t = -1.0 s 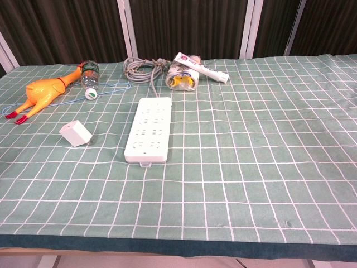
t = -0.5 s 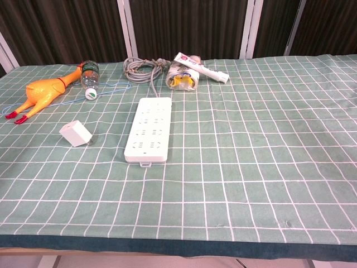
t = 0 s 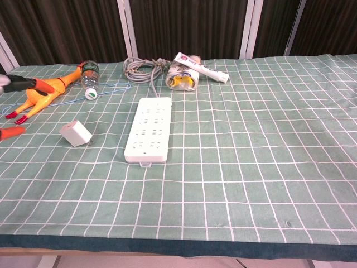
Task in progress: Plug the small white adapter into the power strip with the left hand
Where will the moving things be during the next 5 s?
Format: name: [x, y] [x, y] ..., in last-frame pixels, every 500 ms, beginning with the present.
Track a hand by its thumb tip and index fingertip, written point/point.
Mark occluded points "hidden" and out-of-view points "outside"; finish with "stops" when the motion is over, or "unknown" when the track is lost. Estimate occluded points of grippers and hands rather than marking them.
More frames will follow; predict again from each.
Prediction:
small white adapter: [76, 133] [76, 133] [76, 133] [79, 131] [93, 119] [117, 104] [137, 108] [140, 109] stops
left robot hand: [23, 130]/[53, 91] [73, 135]/[93, 109] [70, 137]/[81, 122] [77, 133]/[84, 120] [91, 121]/[96, 107] [116, 107]/[122, 94] [136, 109]/[142, 95] [141, 111]/[145, 97] [138, 112]/[143, 98] [139, 114]/[145, 100] [140, 115]/[146, 101]

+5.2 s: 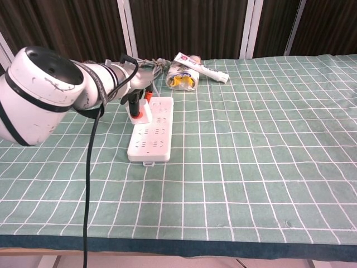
left robot hand: [141, 116]/[147, 102] [144, 117]/[150, 103] [144, 119]/[161, 90] [157, 96]/[169, 63] [171, 51]/[177, 45] [172, 50]/[179, 49] [170, 60]/[178, 58] [171, 66]/[179, 64] [172, 60]/[179, 58] [169, 46]/[176, 44] outside

